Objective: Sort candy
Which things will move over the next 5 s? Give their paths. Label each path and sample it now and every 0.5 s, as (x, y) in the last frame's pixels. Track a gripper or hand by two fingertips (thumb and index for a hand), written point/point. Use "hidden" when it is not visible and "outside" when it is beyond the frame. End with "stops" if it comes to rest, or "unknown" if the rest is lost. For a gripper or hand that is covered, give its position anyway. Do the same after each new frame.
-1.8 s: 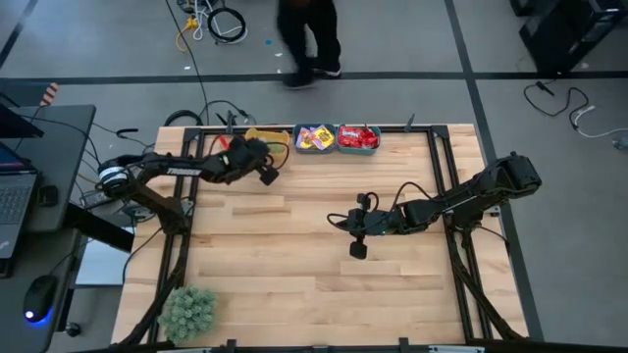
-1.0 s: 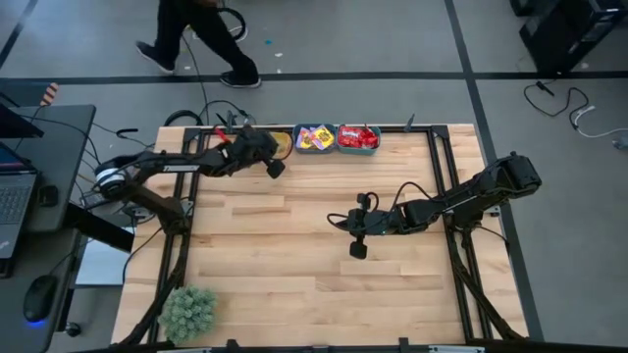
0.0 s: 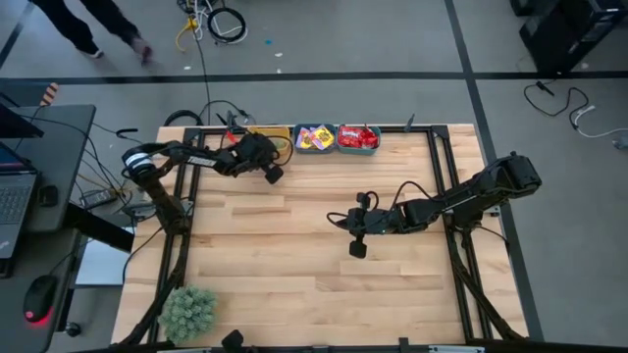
robot's left gripper: (273, 155)/(273, 155) (266, 151)/(266, 151) (236, 142)/(236, 142) (239, 140)/(239, 140) (235, 137)/(235, 137) (237, 137)/(237, 137) (238, 137)/(238, 137) (241, 136)/(241, 136) (243, 135)/(243, 136) (246, 138)/(246, 138) (249, 138)/(249, 138)

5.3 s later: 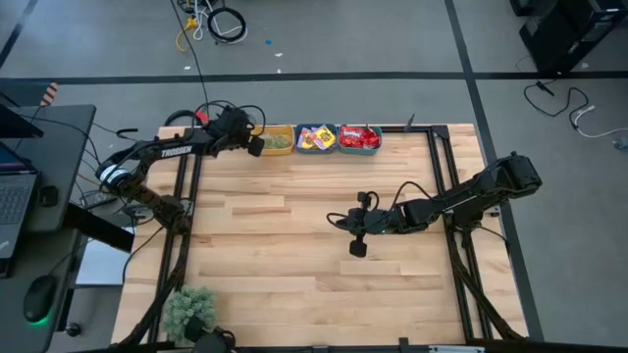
robot's left gripper: (249, 135)/(249, 135) (270, 134)/(270, 134) (274, 159)/(274, 159) (272, 172)/(272, 172) (272, 172)/(272, 172) (268, 174)/(268, 174) (254, 182)/(254, 182) (239, 172)/(239, 172) stops
robot's right gripper: (337, 223)/(337, 223) (332, 214)/(332, 214) (335, 204)/(335, 204) (363, 193)/(363, 193) (380, 187)/(380, 187) (391, 185)/(391, 185) stops

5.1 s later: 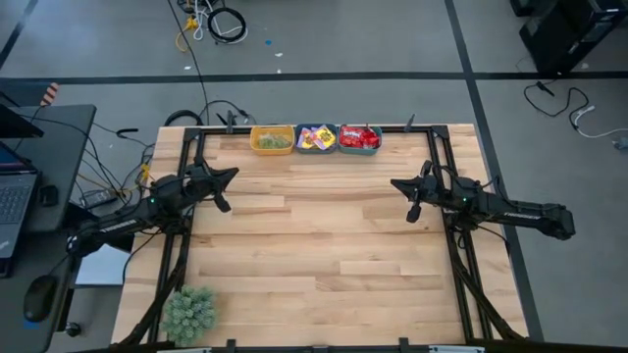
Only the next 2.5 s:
human hand: outside outside outside (7, 314)/(18, 304) (24, 291)/(38, 286) (28, 289)/(44, 284)

